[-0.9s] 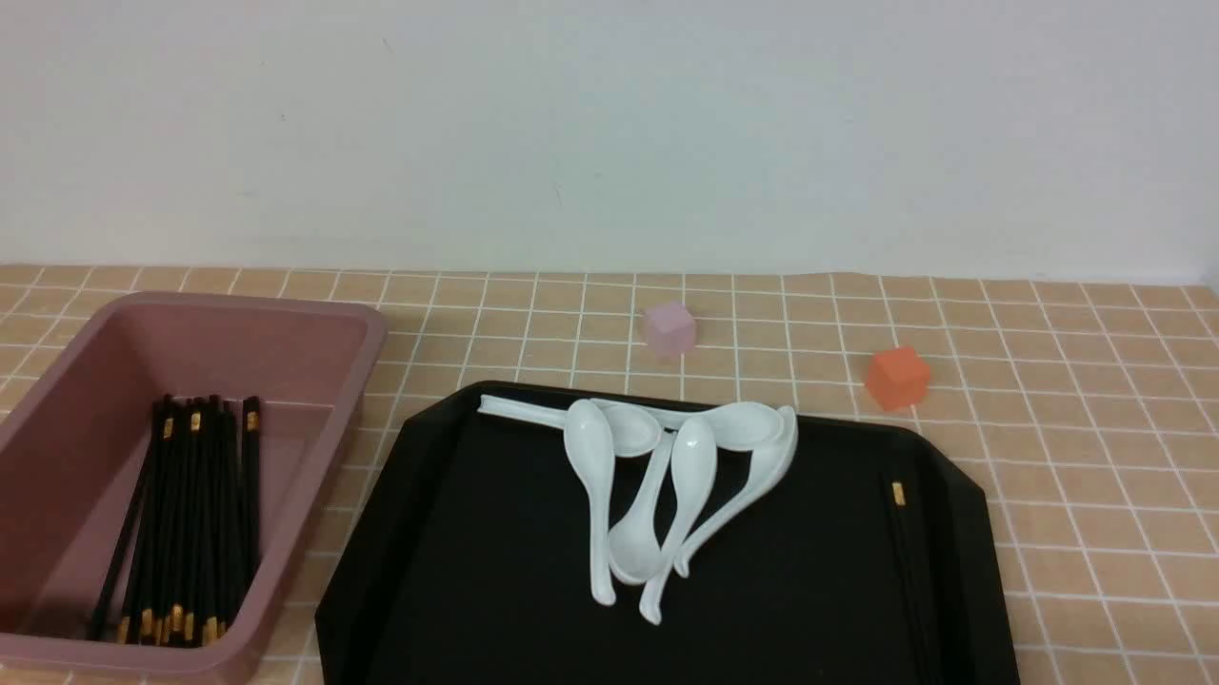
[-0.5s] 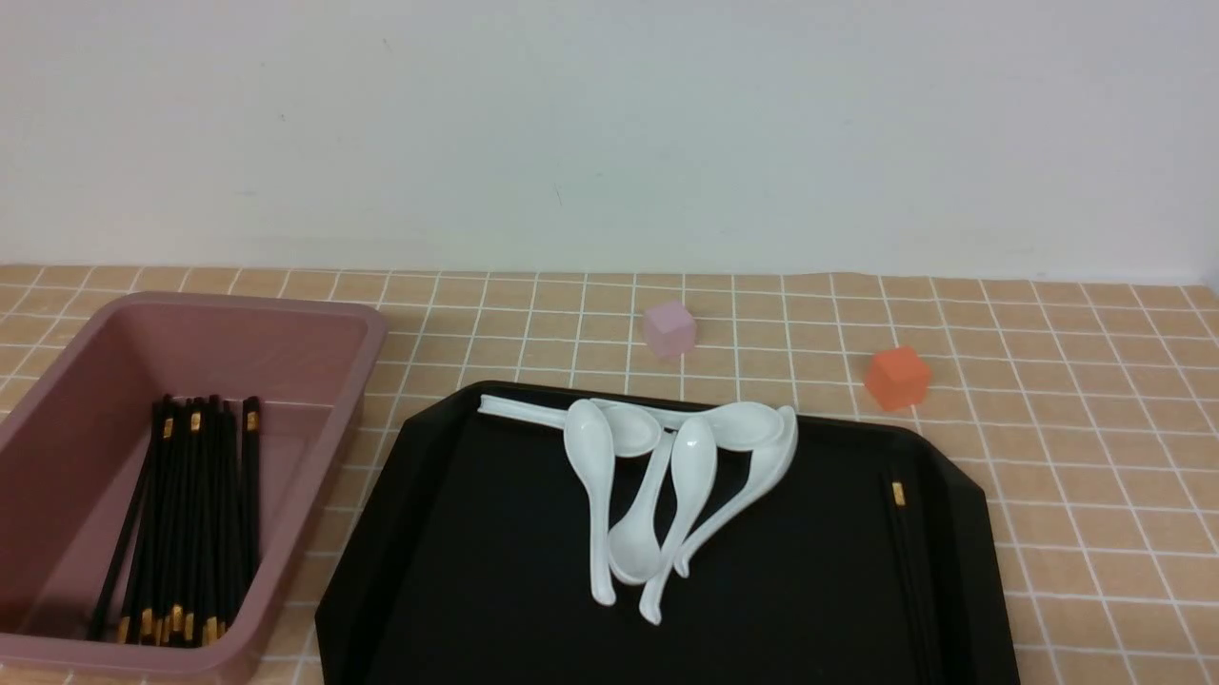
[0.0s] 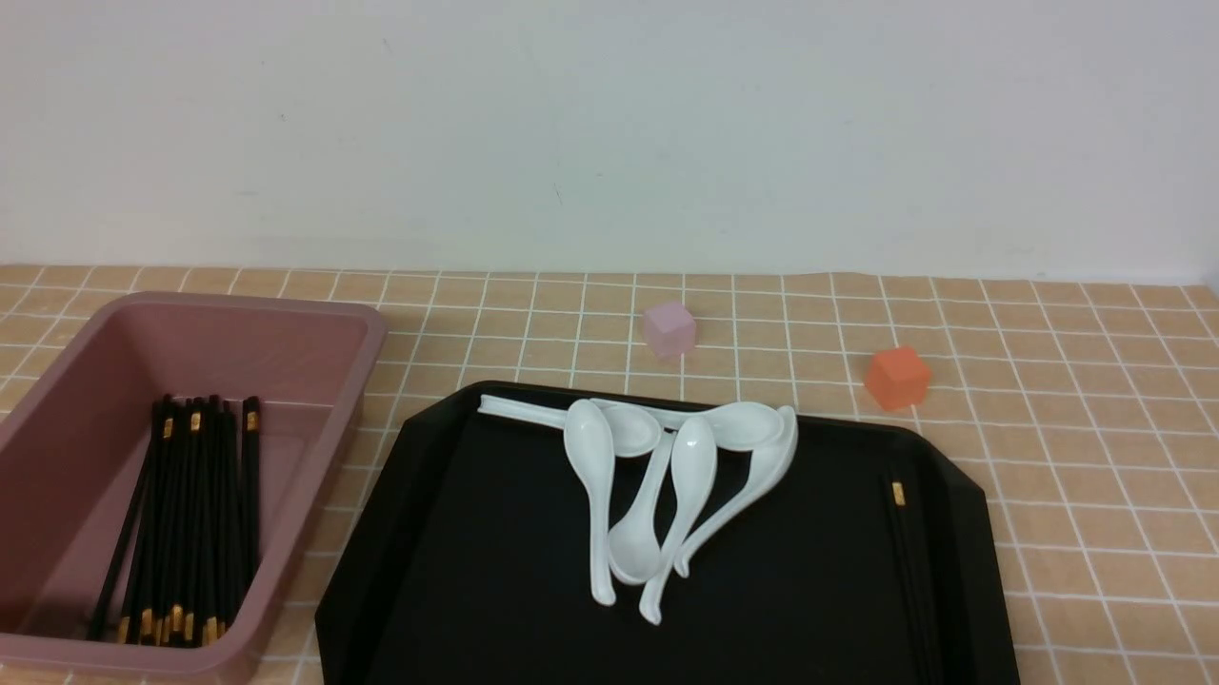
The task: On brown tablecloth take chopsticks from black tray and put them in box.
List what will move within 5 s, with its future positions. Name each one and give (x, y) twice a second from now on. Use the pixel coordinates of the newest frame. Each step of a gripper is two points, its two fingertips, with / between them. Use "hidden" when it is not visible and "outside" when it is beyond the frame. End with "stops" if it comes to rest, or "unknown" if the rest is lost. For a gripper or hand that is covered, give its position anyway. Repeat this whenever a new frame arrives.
black chopstick with gold band: (912, 590) (912, 590) (912, 590) (912, 590) (912, 590) (912, 590) (910, 587) (916, 544) (631, 410) (246, 320) (225, 431)
robot's right gripper: outside outside outside (1209, 504)/(1211, 505) (938, 509)/(954, 508) (862, 526)/(906, 523) (863, 524)/(898, 521) (871, 517)/(890, 517) (678, 264)/(696, 272) (284, 199)/(304, 210) (203, 280)/(246, 291)

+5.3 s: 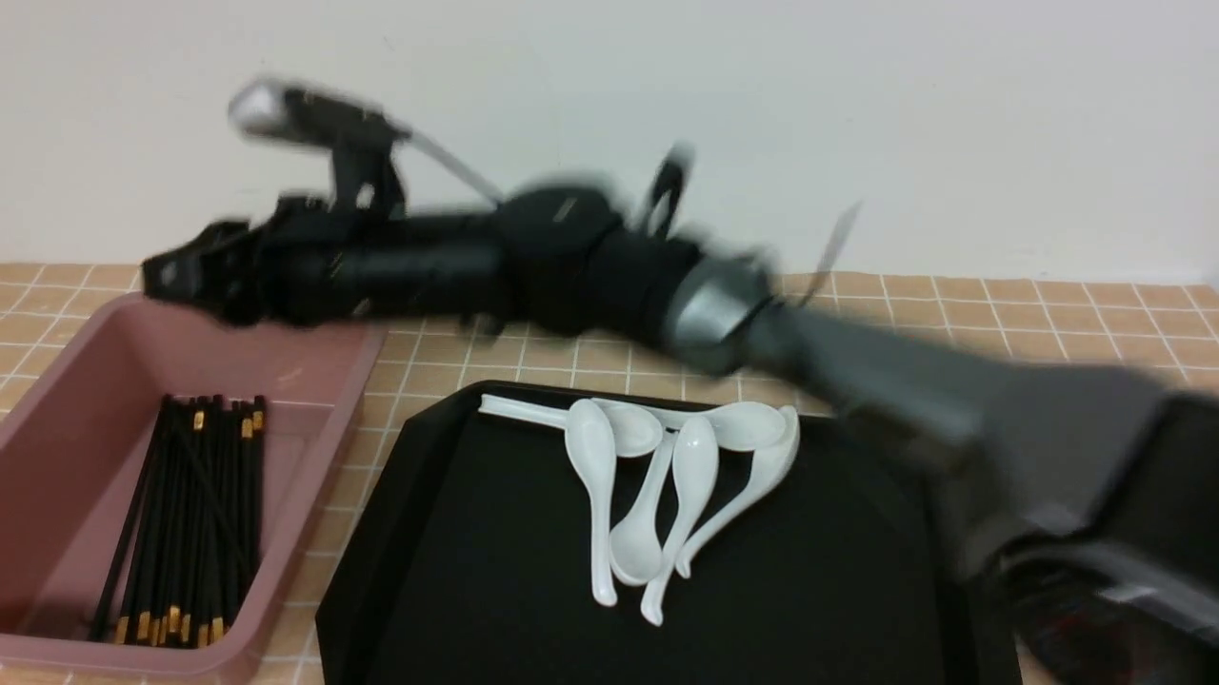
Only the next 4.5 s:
robot's right gripper: (155, 266)/(185, 267) (738, 129)/(739, 129) (1072, 342)/(1074, 341) (1028, 576)/(1030, 575) (1031, 596)/(1035, 594) (1205, 650)/(1212, 648) outside stops

